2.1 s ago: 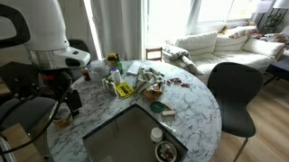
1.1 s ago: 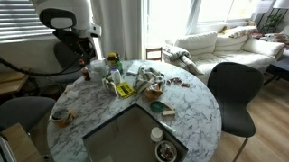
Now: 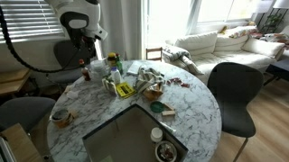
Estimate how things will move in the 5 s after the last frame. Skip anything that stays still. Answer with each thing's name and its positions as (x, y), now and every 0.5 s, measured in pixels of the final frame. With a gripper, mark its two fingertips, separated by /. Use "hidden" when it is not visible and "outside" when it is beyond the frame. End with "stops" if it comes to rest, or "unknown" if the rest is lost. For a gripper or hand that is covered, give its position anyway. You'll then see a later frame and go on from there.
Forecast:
gripper: (92, 58)/(87, 48) (94, 59)/(91, 49) (94, 59)/(91, 49) (91, 61)/(93, 52) (94, 64)/(99, 57) (98, 66)/(103, 60) (98, 68)/(103, 62) (96, 69)/(101, 64) (95, 69)/(100, 63) (95, 69)/(100, 64) (94, 66)/(99, 61)

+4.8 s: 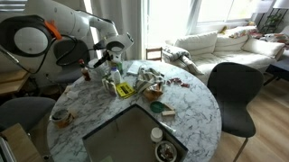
translucent plastic measuring jug: (98, 69) (95, 63) (93, 56) (88, 52) (84, 54) (82, 60) (88, 71) (94, 82) (97, 89) (90, 93) (83, 97)
gripper: (95, 67)/(100, 63) (92, 61)/(97, 57) (89, 54)/(95, 50) (83, 48)/(90, 44) (79, 49)/(87, 47) (71, 53)/(82, 53) (78, 71)/(89, 71) (90, 80)/(97, 76) (89, 86)/(96, 81) (86, 86)/(92, 80) (81, 84)/(88, 79)

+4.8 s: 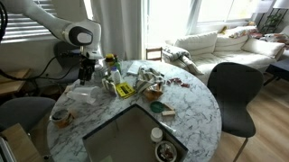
translucent plastic measuring jug: (84, 95) (81, 101) (79, 103) (79, 103) (79, 103) (78, 103) (76, 101) (76, 100) (82, 98) (93, 98) (104, 97)
gripper: (83, 85)/(90, 80) (80, 84)/(89, 78) (81, 84)/(90, 79) (81, 95)/(92, 89) (75, 105)/(91, 100) (70, 103)/(86, 100) (72, 100)/(80, 98) (78, 96)/(78, 96) (77, 93)/(78, 93) (85, 89)/(86, 88) (98, 90)/(99, 90)

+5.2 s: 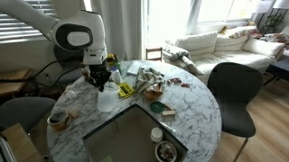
gripper: (101, 91)/(102, 91) (106, 93)/(108, 92) (100, 90)/(109, 83) (92, 67)/(103, 59) (90, 61)/(100, 54) (90, 59)/(99, 52) (92, 60)/(100, 53) (96, 64)/(104, 58) (97, 67)/(104, 61) (96, 70)/(103, 65) (96, 71)/(102, 66)

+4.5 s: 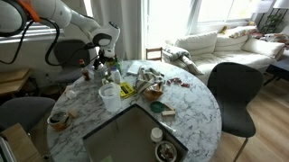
shiny metal cup: (98, 73) (99, 73) (101, 72) (101, 66) (96, 58) (91, 54) (86, 65) (82, 78) (88, 87) (92, 91) (91, 91)
gripper: (96, 70)/(103, 65) (96, 71)/(102, 66) (97, 70)/(102, 66) (98, 63)/(103, 59) (92, 53)/(99, 49) (86, 48)/(95, 47) (80, 59)/(91, 58) (74, 71)/(87, 71) (82, 84)/(93, 82) (86, 86)/(96, 83) (84, 87)/(97, 83)

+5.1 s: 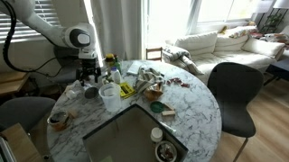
shiny metal cup: (90, 90) (84, 93) (85, 93) (85, 93) (85, 93) (87, 91) (88, 89) (83, 87) (74, 82) (68, 73) (78, 74)
gripper: (84, 86)/(96, 83) (80, 84)/(94, 82) (68, 88)/(84, 88) (66, 93)/(82, 95) (69, 93)/(85, 95) (77, 92)/(86, 93) (82, 92)/(84, 93) (81, 90)/(82, 90) (68, 83)/(69, 83) (57, 69)/(58, 69) (70, 71)/(72, 71)

